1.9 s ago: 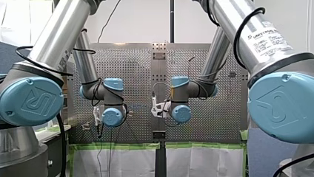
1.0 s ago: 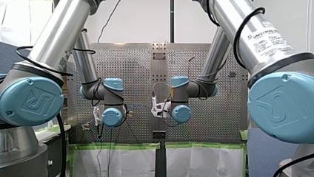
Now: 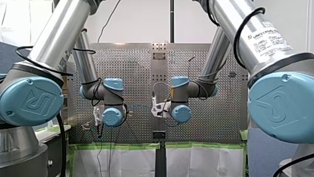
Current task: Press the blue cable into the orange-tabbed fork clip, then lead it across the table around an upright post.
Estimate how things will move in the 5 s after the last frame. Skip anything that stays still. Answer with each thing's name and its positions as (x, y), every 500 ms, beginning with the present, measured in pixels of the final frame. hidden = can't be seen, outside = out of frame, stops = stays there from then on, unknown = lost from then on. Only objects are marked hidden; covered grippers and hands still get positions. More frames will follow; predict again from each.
blue cable: (120, 122) (119, 125) (119, 126) (119, 124) (119, 123) (118, 122) (117, 124) (116, 127) stops
robot's left gripper: (123, 108) (122, 115) (122, 116) (122, 116) (122, 113) (118, 105) (115, 111) (110, 120) (108, 124) stops
robot's right gripper: (168, 104) (168, 104) (168, 104) (164, 112) (167, 118) (167, 102) (163, 106) (159, 112) (161, 123) (163, 122) (163, 120)

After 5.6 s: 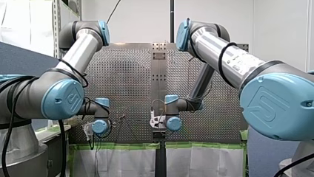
robot's left gripper: (109, 124) (110, 123) (111, 120) (111, 119) (107, 118) (109, 124) (110, 129) (111, 125) (114, 122) stops
robot's right gripper: (163, 119) (167, 118) (170, 116) (172, 114) stops

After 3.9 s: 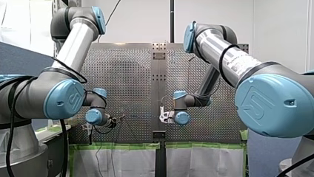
robot's left gripper: (114, 123) (115, 121) (116, 121) (116, 121) (123, 120) (126, 117) (129, 115) (130, 119) (132, 114) stops

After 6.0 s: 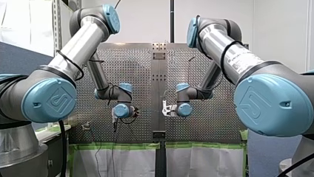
blue cable: (122, 123) (122, 121) (122, 118) (123, 116) (124, 114) (124, 112) (125, 111) (126, 111) (126, 110) (128, 109) (129, 108)
robot's left gripper: (136, 112) (139, 102) (140, 90) (143, 77) (145, 71) (148, 65) (152, 55) (158, 47) (160, 47) (163, 47) (165, 47)
robot's right gripper: (175, 110) (174, 97) (174, 83) (174, 68) (174, 59) (175, 54) (178, 47) (183, 46) (189, 42) (195, 42) (200, 43)

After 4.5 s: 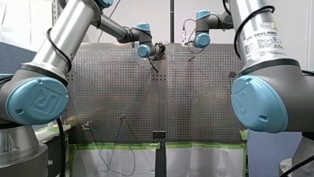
blue cable: (128, 109) (129, 108) (130, 108) (131, 108) (132, 108) (135, 105) (137, 105) (142, 102) (147, 104) (152, 110) (158, 116)
robot's left gripper: (163, 47) (165, 47) (167, 52) (168, 56) (170, 61) (170, 63) (171, 73) (169, 74) stops
robot's right gripper: (195, 42) (200, 43) (205, 46) (209, 55) (210, 64) (211, 76) (211, 80) (212, 92) (215, 104) (215, 109) (215, 121)

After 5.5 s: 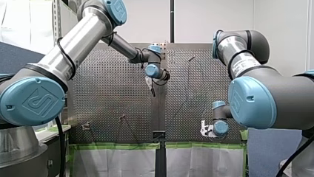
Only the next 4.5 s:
blue cable: (163, 122) (168, 128) (170, 130) (169, 129) (167, 127) stops
robot's left gripper: (168, 76) (168, 77) (172, 80) (175, 81) (176, 77) (178, 61) (180, 50) (181, 54) (178, 54) (179, 52)
robot's right gripper: (218, 133) (220, 135) (221, 134) (219, 128) (217, 118) (217, 111) (216, 117) stops

